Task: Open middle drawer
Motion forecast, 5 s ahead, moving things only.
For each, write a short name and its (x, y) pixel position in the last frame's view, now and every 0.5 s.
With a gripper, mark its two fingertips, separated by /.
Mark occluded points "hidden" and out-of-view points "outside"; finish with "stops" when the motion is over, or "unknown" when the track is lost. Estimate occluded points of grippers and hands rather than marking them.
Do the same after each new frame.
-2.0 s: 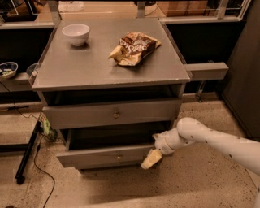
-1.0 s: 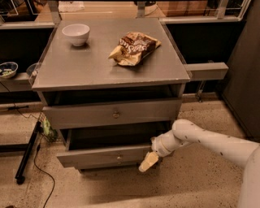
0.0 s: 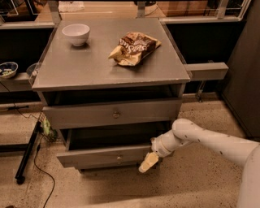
robot gripper: (141, 171)/(151, 140) (141, 172)/(151, 140) (142, 172)/(151, 141) (142, 167)/(150, 142) (142, 162)/(149, 142) (143, 157)/(150, 143) (143, 156)/(150, 143) (143, 156)/(150, 143) (144, 155)/(149, 143) (145, 152)/(149, 143) (146, 150)/(148, 143)

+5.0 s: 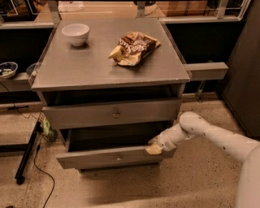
robot gripper: (146, 150)/(148, 143) (147, 148)/(148, 143) (148, 147)/(148, 143) (148, 146)/(148, 143) (148, 145)/(148, 143) (148, 144)/(148, 142) (148, 144)/(148, 142) (148, 148)/(150, 139) (149, 157)/(156, 132) (149, 157)/(155, 132) (148, 159)/(154, 135)

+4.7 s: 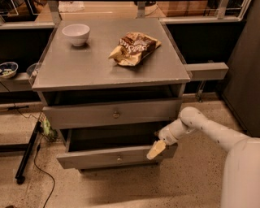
robot gripper: (149, 158)/(155, 133) (147, 160)/(154, 136) (146, 158)/(152, 139) (146, 155)/(150, 142) (147, 156)/(149, 146) stops

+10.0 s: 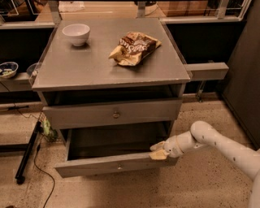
robot gripper: (150, 156)/(151, 149) (150, 155)/(151, 149) (150, 155)/(151, 149) (150, 154)/(150, 150) (150, 154)/(150, 151) (151, 158)/(153, 148) (153, 163)/(155, 145) (154, 167)/(157, 143) (150, 167)/(158, 142) (148, 167)/(159, 142) (147, 168)/(158, 143)

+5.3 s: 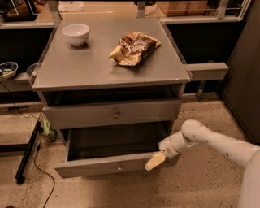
robot gripper: (147, 168)/(158, 144) (146, 167)/(156, 146) (146, 163)/(153, 149) (147, 161)/(151, 150) (147, 161)/(151, 150) (147, 161)/(151, 150) (147, 161)/(151, 151) (149, 161)/(152, 151) stops

